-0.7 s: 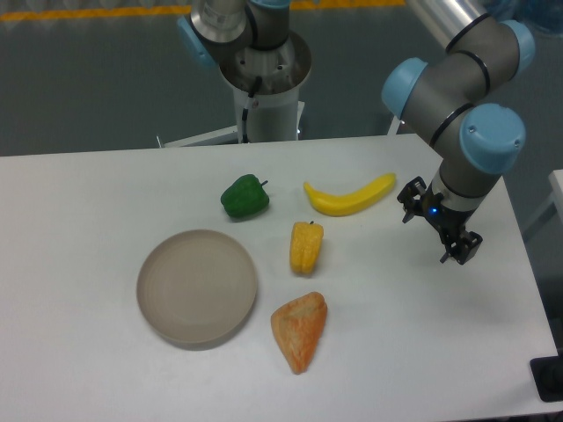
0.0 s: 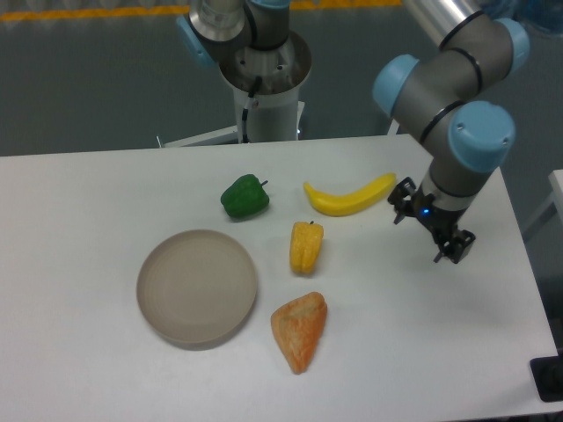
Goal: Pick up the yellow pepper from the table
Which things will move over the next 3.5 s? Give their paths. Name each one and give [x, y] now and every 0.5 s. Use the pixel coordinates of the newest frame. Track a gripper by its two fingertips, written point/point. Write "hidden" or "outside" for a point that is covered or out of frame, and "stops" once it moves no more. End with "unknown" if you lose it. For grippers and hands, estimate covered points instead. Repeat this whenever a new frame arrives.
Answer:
yellow pepper: [306, 247] [306, 247] [306, 247] [306, 247] [306, 247] [316, 246] [333, 244] [382, 234]
gripper: [445, 254]/[408, 220] [394, 248]/[353, 220] [327, 228]/[285, 209] [322, 243]/[281, 227] [323, 244]/[282, 229] [315, 245]/[298, 238] [347, 242]/[329, 234] [394, 235]/[376, 224]

